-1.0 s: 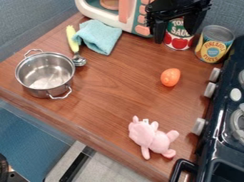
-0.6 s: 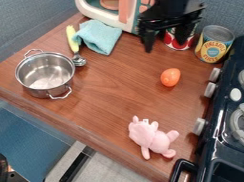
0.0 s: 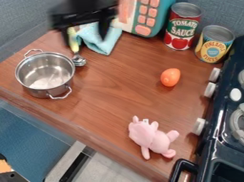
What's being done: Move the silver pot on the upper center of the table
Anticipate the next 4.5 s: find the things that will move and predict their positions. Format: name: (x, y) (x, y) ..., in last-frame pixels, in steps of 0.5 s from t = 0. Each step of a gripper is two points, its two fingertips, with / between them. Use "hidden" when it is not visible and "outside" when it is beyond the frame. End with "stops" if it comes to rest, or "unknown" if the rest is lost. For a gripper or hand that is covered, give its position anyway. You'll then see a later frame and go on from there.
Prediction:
silver pot: (45, 75) (45, 75) (45, 75) (47, 74) (56, 73) (67, 73) (92, 67) (119, 59) (139, 55) (148, 57)
orange toy carrot: (170, 77) (170, 77) (170, 77) (170, 77) (170, 77) (170, 77) (170, 77) (170, 77) (174, 78) (183, 78)
black robot gripper: (67, 46)/(103, 40) (46, 61)/(80, 56) (25, 76)/(58, 72) (11, 88)/(39, 84) (23, 84)/(38, 80) (36, 78)/(45, 75) (63, 71)/(71, 68) (94, 65)/(101, 61) (115, 63)/(123, 59) (121, 66)/(133, 62)

